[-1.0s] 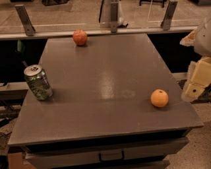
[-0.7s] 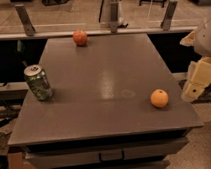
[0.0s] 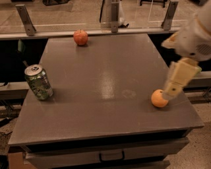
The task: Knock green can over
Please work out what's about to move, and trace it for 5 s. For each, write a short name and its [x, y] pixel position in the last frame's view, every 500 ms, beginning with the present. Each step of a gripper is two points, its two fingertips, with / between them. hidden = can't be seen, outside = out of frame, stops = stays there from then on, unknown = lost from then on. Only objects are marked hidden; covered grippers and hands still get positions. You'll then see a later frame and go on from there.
green soda can: [39, 83] [39, 83] [39, 83] [39, 83] [39, 83] [38, 82] [37, 82] [46, 74] [64, 58] [77, 51] [80, 56]
robot gripper: [167, 96]/[163, 45] [121, 94]/[117, 49] [98, 93]/[95, 50] [82, 92]/[80, 50] [58, 91]/[57, 52] [41, 92]/[41, 58] [28, 90]/[32, 68] [38, 80]/[43, 60] [57, 62]/[62, 43] [70, 56]/[74, 37] [75, 62]/[78, 45]

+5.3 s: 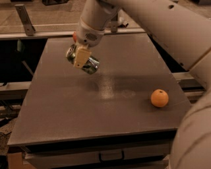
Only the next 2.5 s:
green soda can: [83, 59] [76, 67] [70, 75] [66, 81] stops
robot gripper: [77, 66]/[80, 50] [73, 75]/[74, 57] [69, 83]/[69, 63] [69, 90]/[67, 64] [80, 87]/[80, 52] [103, 76]/[106, 37]

